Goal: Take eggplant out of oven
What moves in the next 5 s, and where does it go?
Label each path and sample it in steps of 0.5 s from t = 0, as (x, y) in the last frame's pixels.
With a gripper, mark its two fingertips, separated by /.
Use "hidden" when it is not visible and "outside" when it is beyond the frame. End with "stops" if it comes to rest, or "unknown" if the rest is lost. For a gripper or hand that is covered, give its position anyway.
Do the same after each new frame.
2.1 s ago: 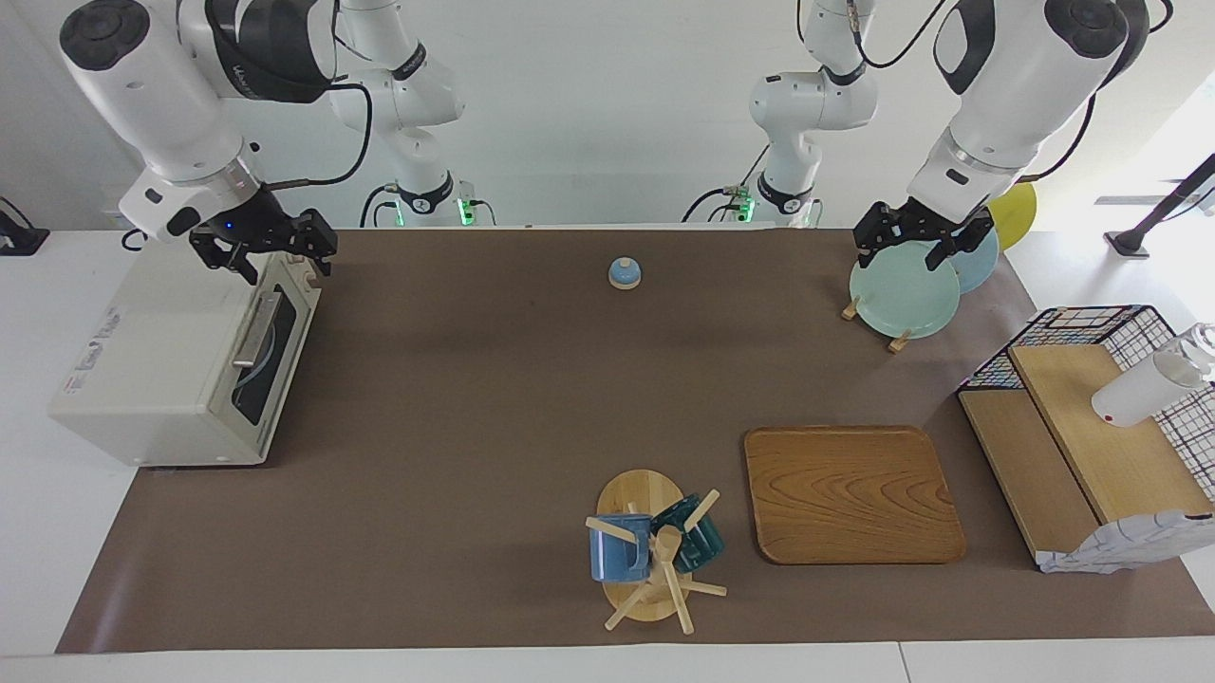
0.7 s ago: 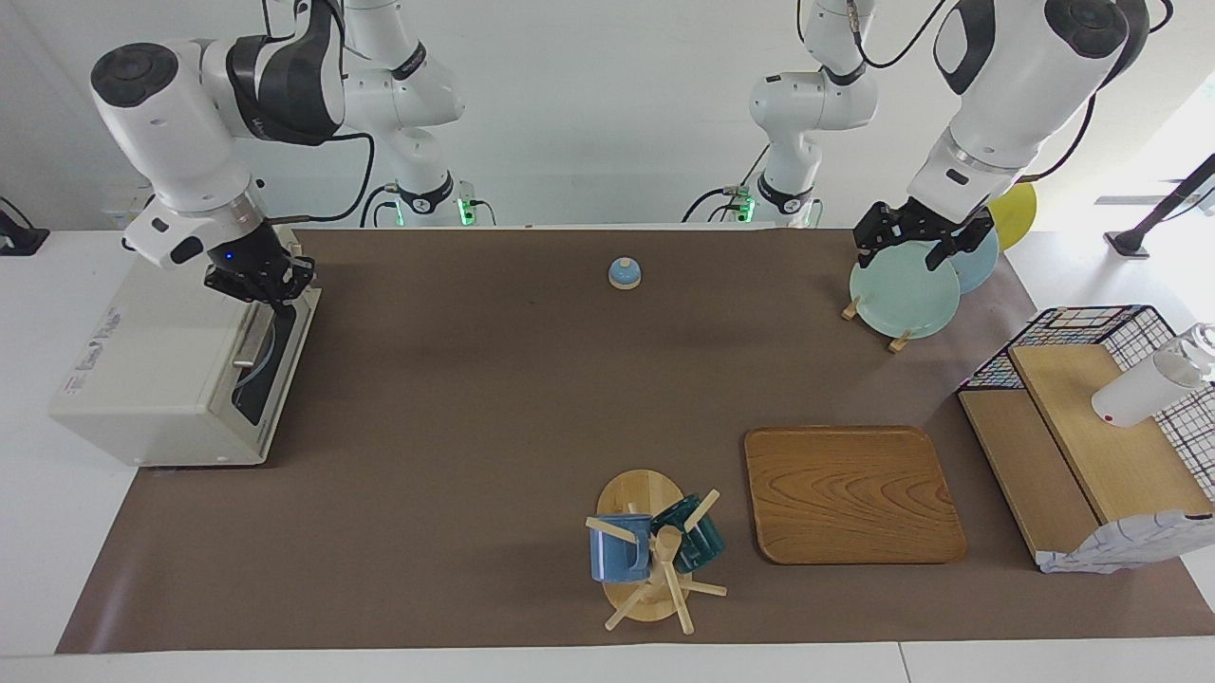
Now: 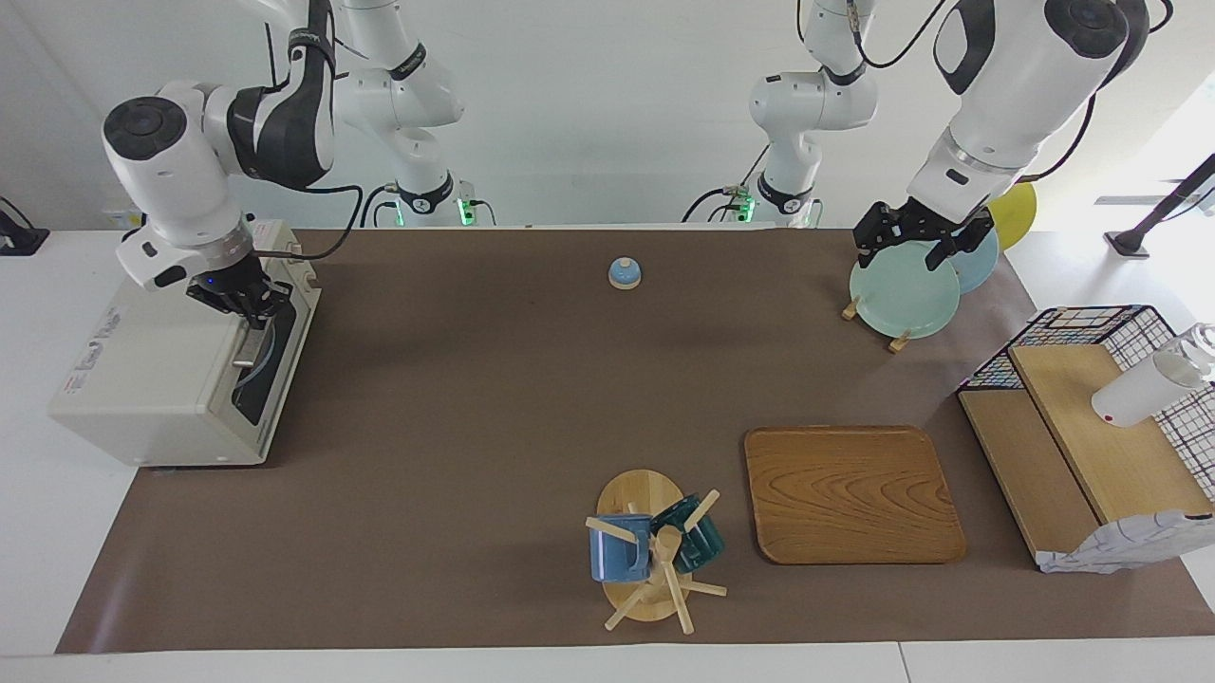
toaster oven door: (271, 359) (272, 359) (273, 359) (282, 359) (303, 366) (323, 372) (326, 376) stops
robot's right gripper: (258, 325)/(259, 325) (257, 325)/(258, 325) (260, 327)/(260, 327) (285, 333)/(286, 333) (346, 365)/(347, 365) (368, 380)/(369, 380) (383, 395)/(383, 395) (409, 396)/(409, 396) (362, 361)/(382, 363) (314, 349)/(339, 352) (326, 353)/(330, 353)

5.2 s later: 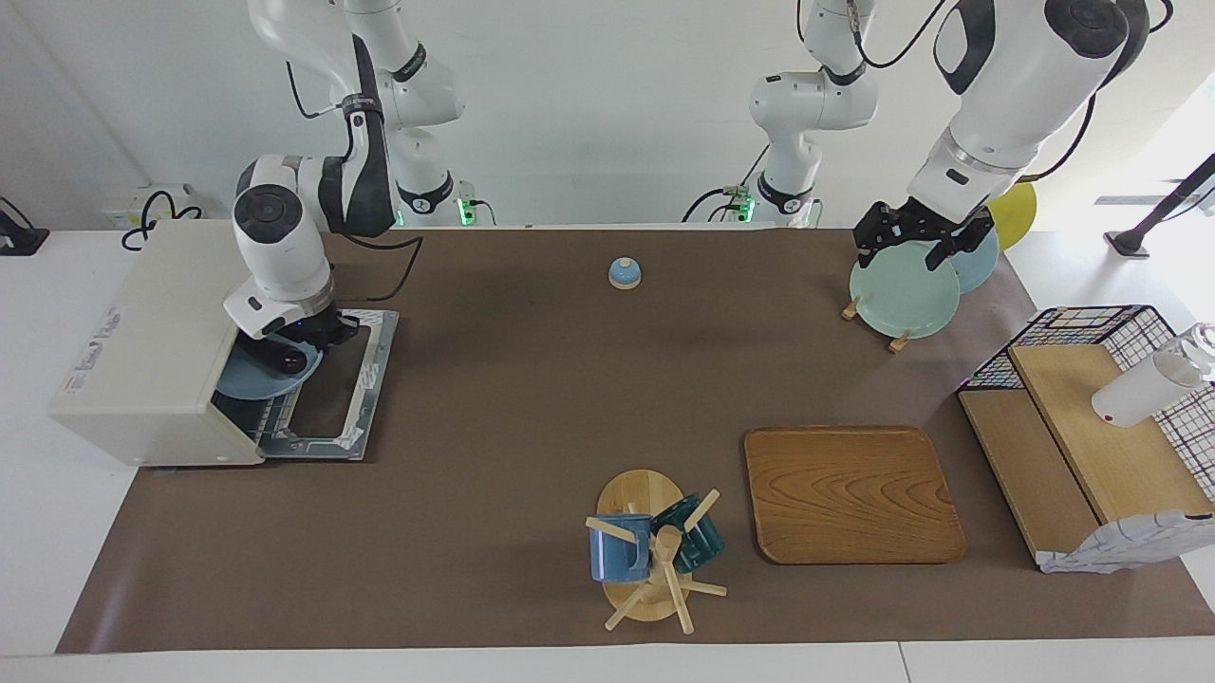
toaster oven door: (330, 383) (330, 383) (330, 383) (330, 383) (330, 383) (330, 383) (330, 383) (330, 382) (308, 370) (284, 359) (271, 359)
light blue plate: (266, 353) (388, 352) (520, 350) (607, 356) stops
dark purple eggplant: (270, 353) (383, 355) (507, 355) (596, 359) stops
robot's left gripper: (866, 264)/(929, 265) (866, 264)/(929, 265) (866, 264)/(929, 265) (866, 264)/(929, 265) (866, 264)/(929, 265) (865, 264)/(928, 265) (861, 267)/(923, 266) (753, 296)/(806, 290) (662, 345)/(704, 329) (635, 358)/(670, 339) (629, 361)/(657, 347)
robot's right gripper: (322, 350)/(325, 350) (423, 351)/(424, 351) (591, 347)/(592, 347) (659, 352)/(660, 352) (646, 356)/(667, 358) (524, 369)/(524, 369) (430, 390)/(430, 390) (400, 388)/(400, 388) (381, 389)/(382, 389) (303, 340)/(303, 340) (265, 323)/(266, 323)

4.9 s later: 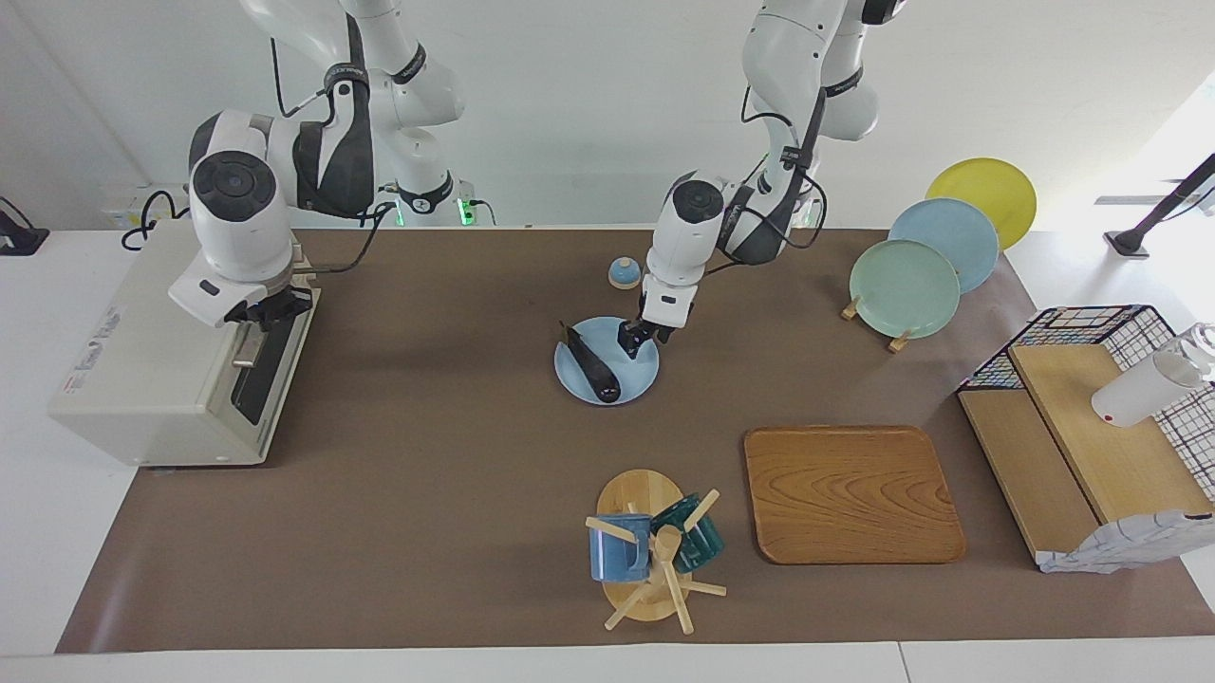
dark purple eggplant: (594, 366) (594, 366) (594, 366) (594, 366) (596, 365) (604, 364) (628, 363) (660, 366) (691, 381) (752, 406) (840, 441)
robot's left gripper: (630, 361)/(659, 346) (625, 362)/(660, 347) (595, 354)/(639, 341) (581, 371)/(623, 360) (577, 372)/(612, 363) (583, 370)/(600, 366) (627, 367)/(645, 362) (634, 364)/(652, 360) (689, 388)/(708, 383) (714, 399)/(733, 395) (829, 433)/(848, 430)
robot's right gripper: (264, 326)/(264, 326) (278, 301)/(281, 301) (285, 301)/(307, 298) (259, 297)/(327, 291) (266, 296)/(334, 289) (264, 295)/(333, 288) (264, 295)/(333, 288) (264, 295)/(333, 288) (264, 295)/(333, 288) (257, 292)/(326, 286) (254, 291)/(323, 285)

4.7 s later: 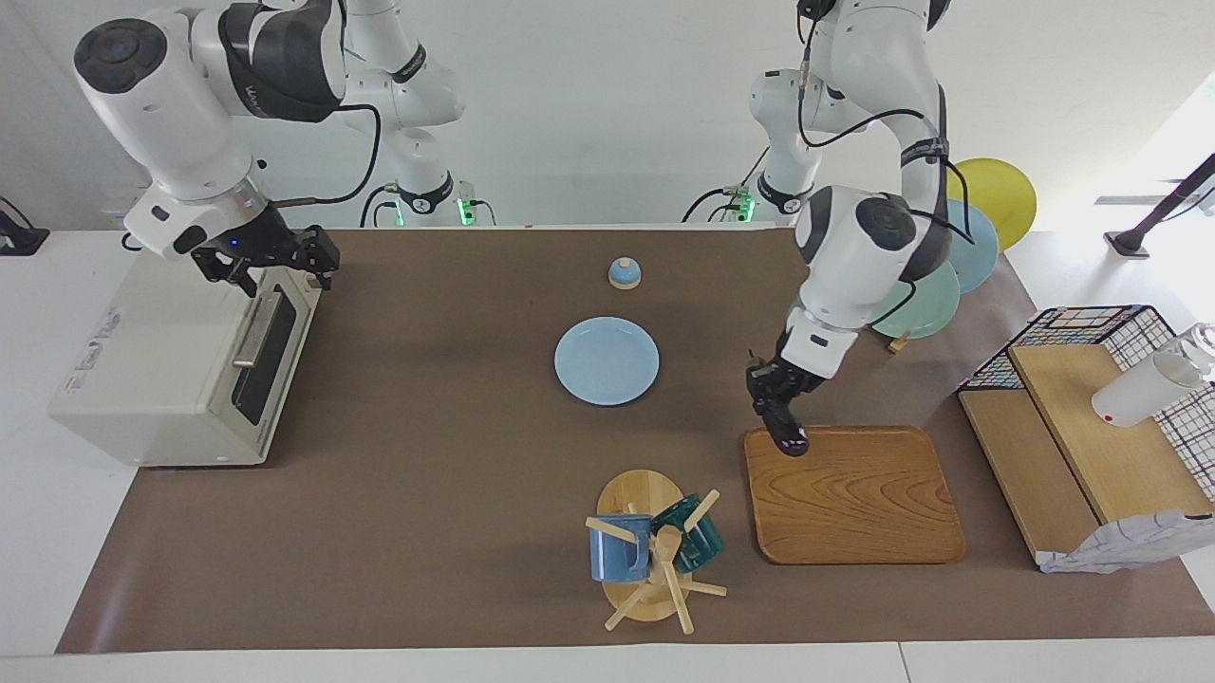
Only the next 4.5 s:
dark purple eggplant: (780, 417) (857, 455) (860, 491) (848, 491) (831, 493) stops
robot's left gripper: (757, 413)/(776, 409) (845, 453)/(864, 450) (844, 484)/(864, 482) (839, 484)/(878, 480) (855, 465)/(907, 458) (882, 391)/(936, 384) (882, 304)/(938, 298) (862, 289)/(919, 283) (876, 287)/(935, 281) unknown

